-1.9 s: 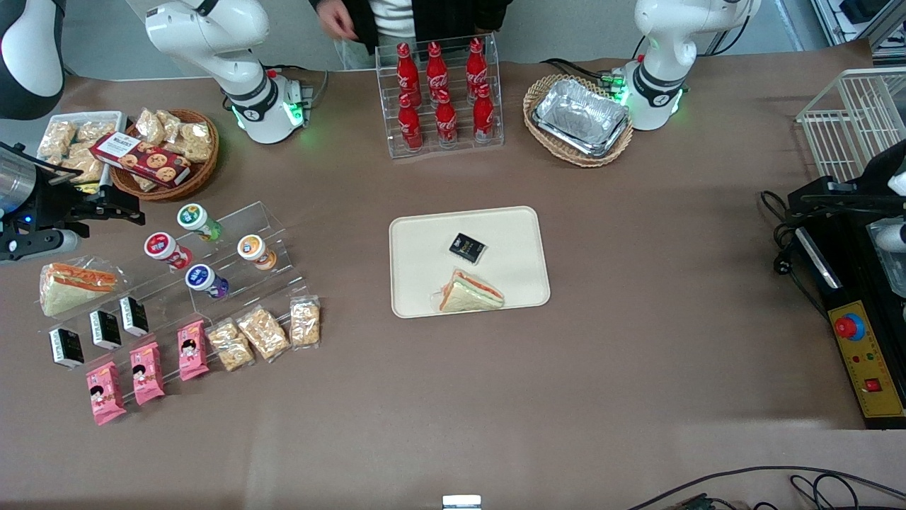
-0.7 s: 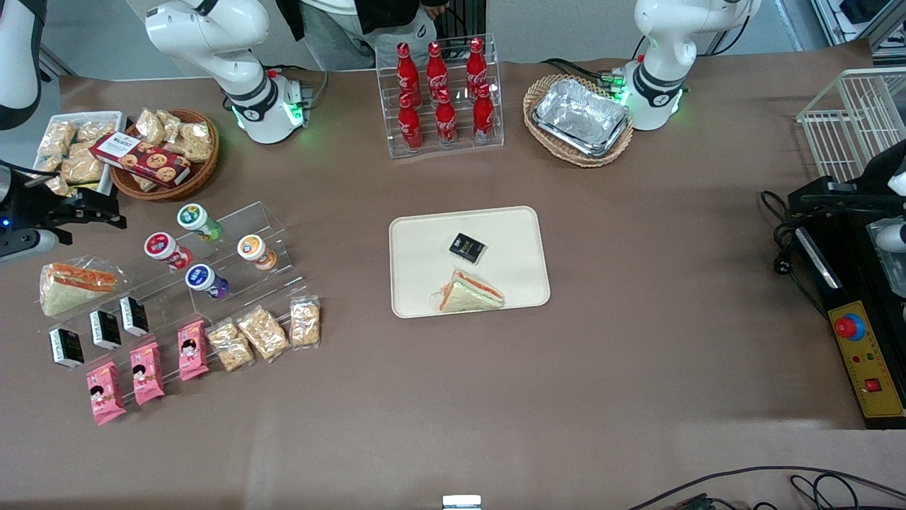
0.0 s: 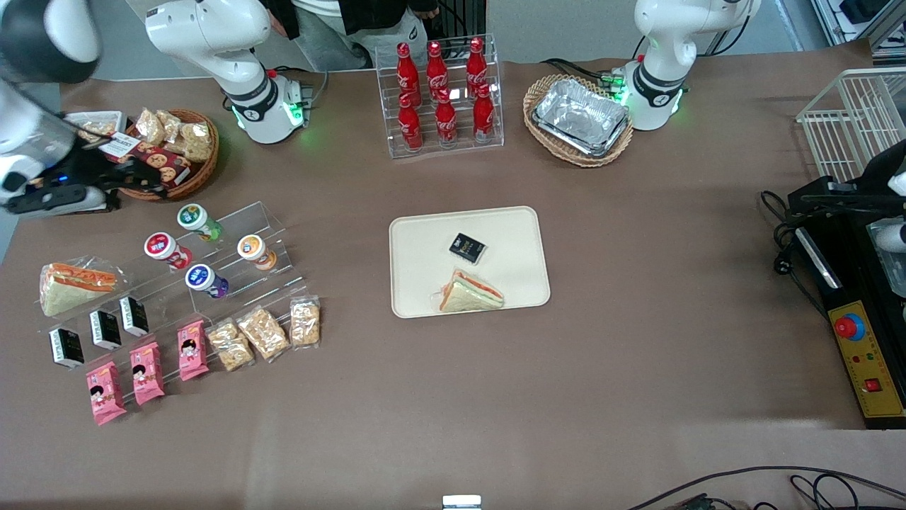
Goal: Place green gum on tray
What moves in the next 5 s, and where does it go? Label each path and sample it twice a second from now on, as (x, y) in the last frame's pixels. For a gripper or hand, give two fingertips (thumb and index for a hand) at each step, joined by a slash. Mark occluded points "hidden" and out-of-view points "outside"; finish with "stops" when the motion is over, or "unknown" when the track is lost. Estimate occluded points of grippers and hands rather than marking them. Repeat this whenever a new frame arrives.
green gum bottle with white lid: (198, 221) (198, 221) (198, 221) (198, 221) (198, 221) (198, 221) (198, 221) (198, 222) (197, 224) (195, 225) (178, 214)
human hand on the left: (282, 25)/(287, 37) (291, 31)/(297, 43) (292, 32)/(299, 45) (295, 29)/(301, 42) (303, 29)/(309, 42) (313, 34)/(320, 48) (311, 33)/(318, 47) (309, 32)/(316, 45) stops
human hand on the right: (419, 13)/(425, 18) (423, 8)/(428, 14) (425, 16)/(430, 23) (433, 26)/(437, 33) (445, 30)/(448, 39) stops
gripper: (122, 205)/(165, 195) (163, 188)/(208, 187) (161, 200)/(202, 200) (173, 203)/(212, 203) (175, 204)/(213, 206) (178, 207)/(216, 209) (180, 211)/(218, 213) (178, 215)/(210, 219) (180, 218)/(208, 222) (183, 220)/(205, 223) (165, 212)/(188, 214)

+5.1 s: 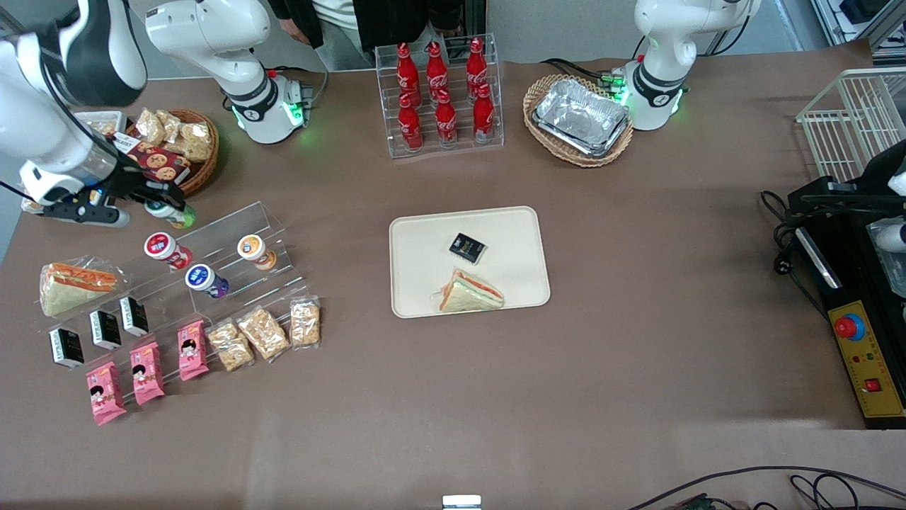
green gum bottle with white lid: (173, 211) (219, 194) (308, 196) (359, 214) (385, 232) (398, 235) (405, 235) stops
human hand on the right: (444, 30)/(447, 38) (447, 30)/(450, 38) (442, 28)/(444, 37) outside (419, 16)/(425, 23) (418, 14)/(423, 20) (418, 14)/(423, 21) outside outside outside outside
gripper: (157, 205)/(182, 207) (201, 187)/(230, 186) (290, 183)/(317, 185) (343, 201)/(368, 203) (372, 223)/(394, 224) (385, 229)/(406, 231) (395, 228)/(416, 230) (395, 228)/(420, 231) (383, 227)/(418, 232) (345, 211)/(384, 215) (213, 212)/(259, 212)

